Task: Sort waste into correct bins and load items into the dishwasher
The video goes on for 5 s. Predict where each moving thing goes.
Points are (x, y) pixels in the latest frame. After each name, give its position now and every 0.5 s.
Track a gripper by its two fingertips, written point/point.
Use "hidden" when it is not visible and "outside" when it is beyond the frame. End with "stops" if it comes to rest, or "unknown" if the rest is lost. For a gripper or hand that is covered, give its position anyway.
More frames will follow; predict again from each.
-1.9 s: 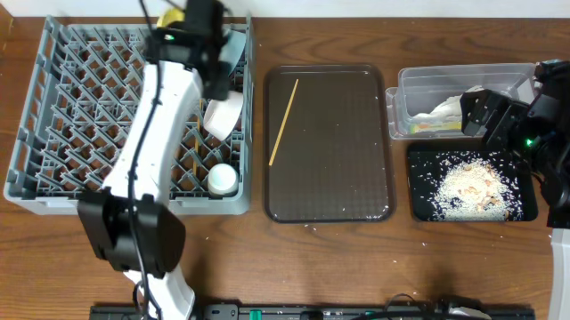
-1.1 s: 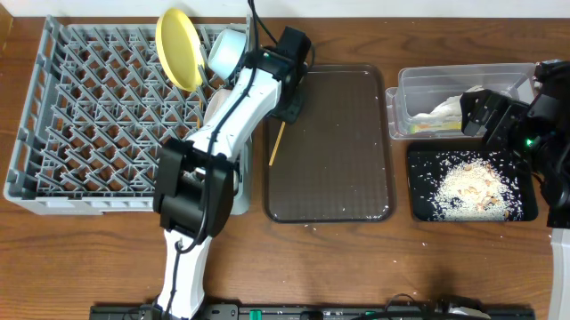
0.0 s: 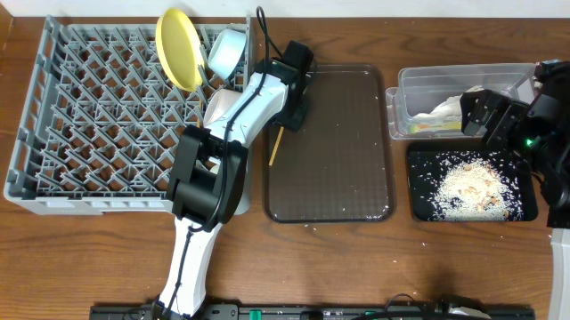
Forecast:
wooden chopstick: (284, 123) (284, 123) (286, 124) (260, 108) (201, 93) (177, 108) (191, 125) (196, 132) stops
robot's left gripper: (277, 116)/(293, 123) (276, 122)/(291, 129) (283, 128)/(285, 128) (276, 90)/(277, 90) (182, 89)/(184, 89) (177, 105)/(182, 106) (171, 115)/(191, 117) (120, 139)/(171, 135) (116, 204)/(167, 190) (125, 224)/(174, 209) (119, 222)/(168, 206)

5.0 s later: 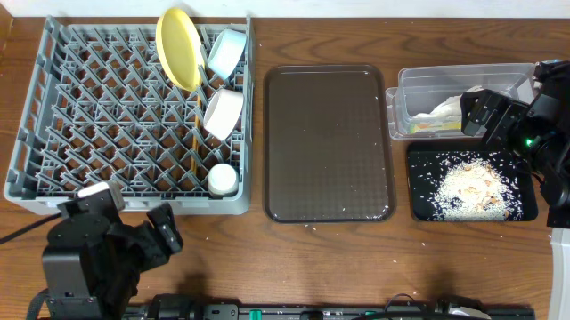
robot's left gripper: (119, 222)/(168, 206) (97, 196)/(151, 184) (106, 192)/(156, 180) (117, 183)/(164, 171) (126, 187)/(171, 177) stops
robot's right gripper: (463, 97)/(511, 112) (463, 97)/(511, 112) (463, 97)/(511, 112) (463, 97)/(511, 112) (463, 97)/(511, 112) (463, 97)/(511, 112) (463, 97)/(511, 112) (461, 105)/(510, 119) (435, 118)/(491, 113) (419, 161)/(473, 153) (413, 178)/(464, 172)

